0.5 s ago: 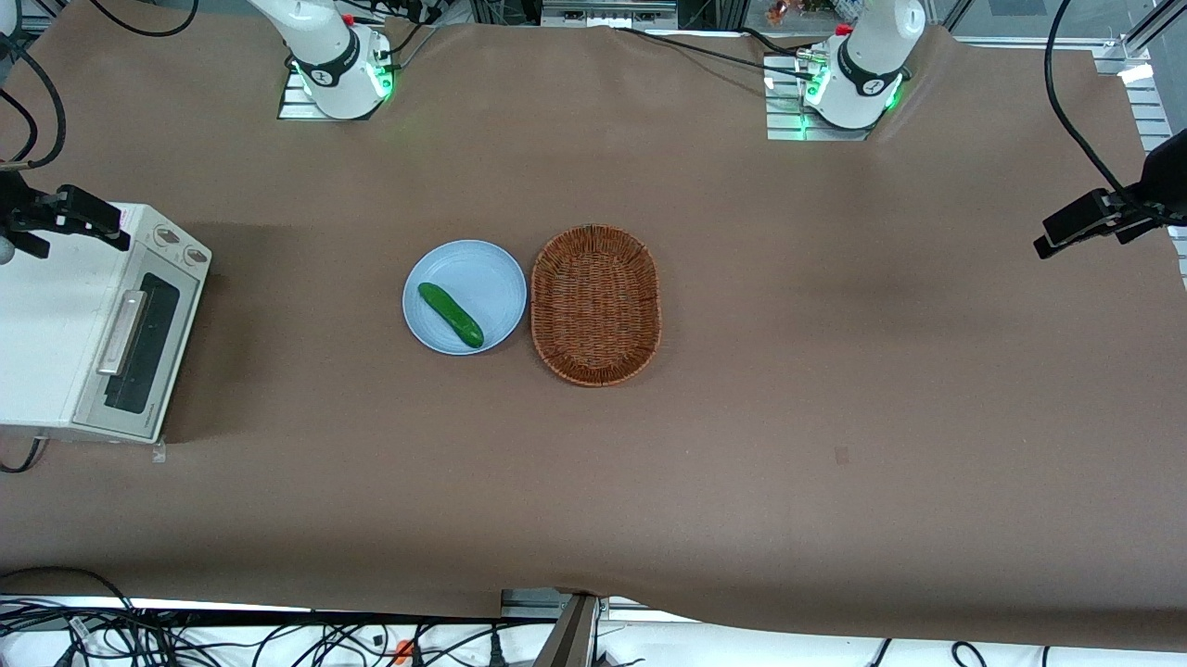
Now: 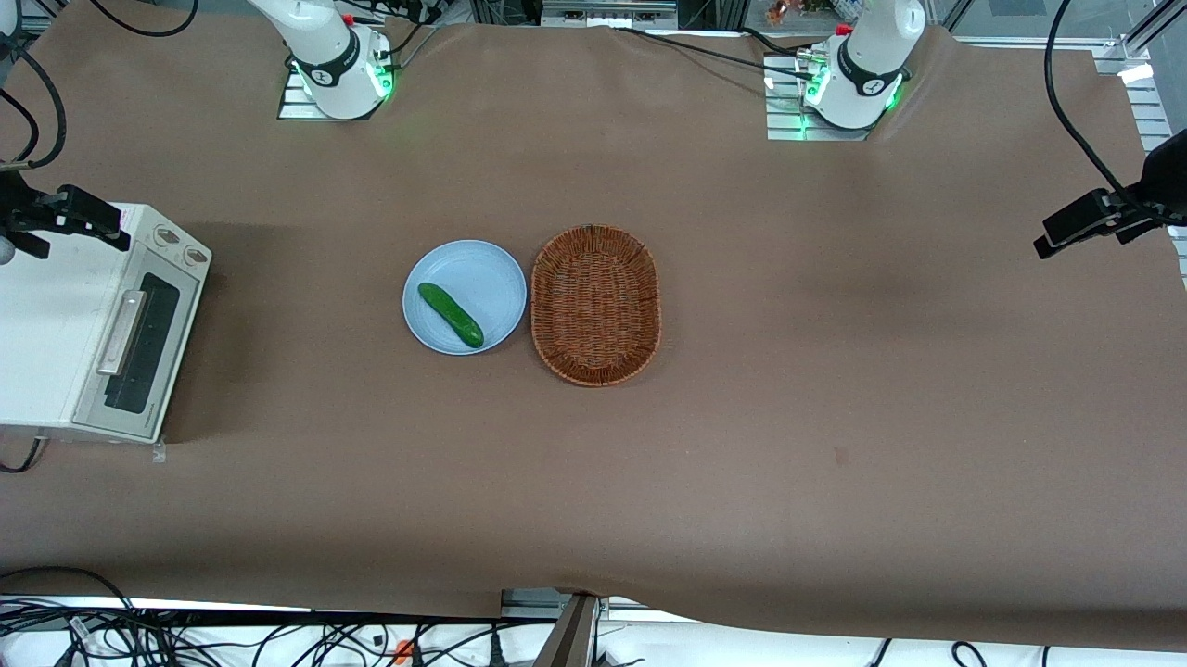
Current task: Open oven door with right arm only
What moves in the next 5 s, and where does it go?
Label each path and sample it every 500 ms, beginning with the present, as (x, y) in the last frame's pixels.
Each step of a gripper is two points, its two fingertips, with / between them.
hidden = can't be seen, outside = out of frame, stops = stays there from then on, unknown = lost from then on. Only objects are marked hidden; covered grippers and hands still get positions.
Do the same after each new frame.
toaster oven door: (137, 345) (137, 345) (137, 345) (137, 345) (137, 345) (137, 345) (137, 345) (137, 345) (139, 345) (154, 345) (179, 350)
gripper: (51, 252)/(125, 245) (55, 251)/(128, 245) (70, 254)/(141, 247) (117, 259)/(154, 254) (104, 258)/(105, 258) (128, 325)/(128, 325) (110, 333)/(111, 333) (113, 332)/(113, 332) (116, 331)/(117, 331) (165, 338)/(165, 338) (228, 354)/(229, 354)

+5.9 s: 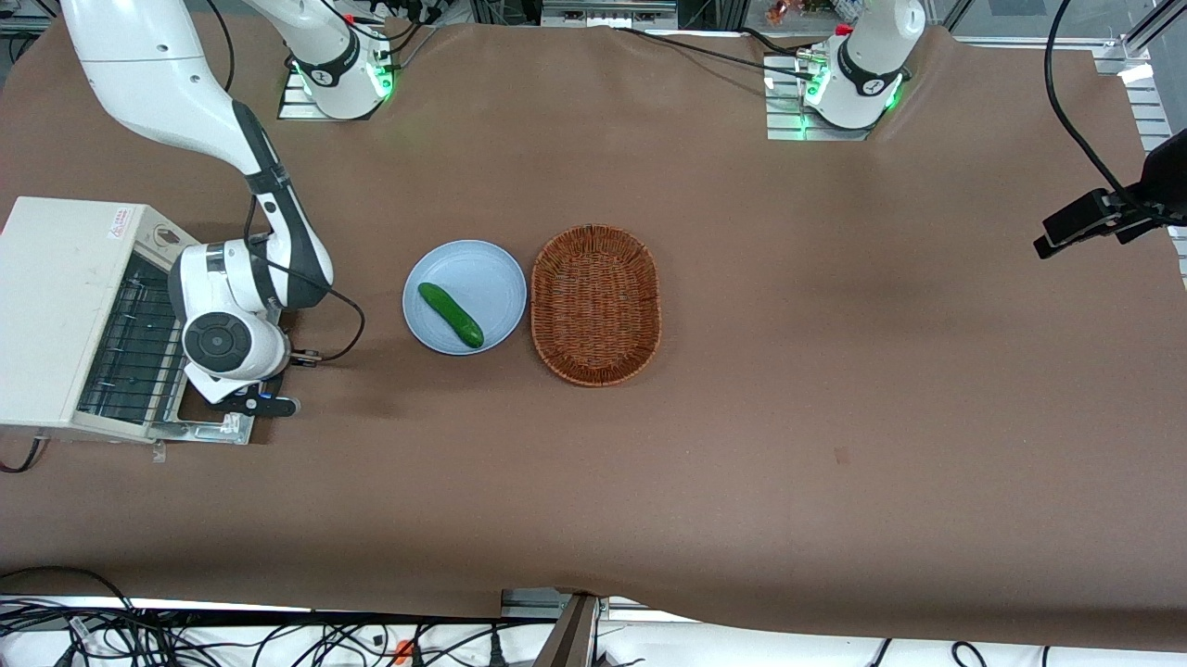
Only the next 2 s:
gripper: (284, 358)/(285, 358) (281, 357)/(306, 359) (144, 298)/(212, 294) (78, 228)/(149, 225) (87, 233)/(156, 231)

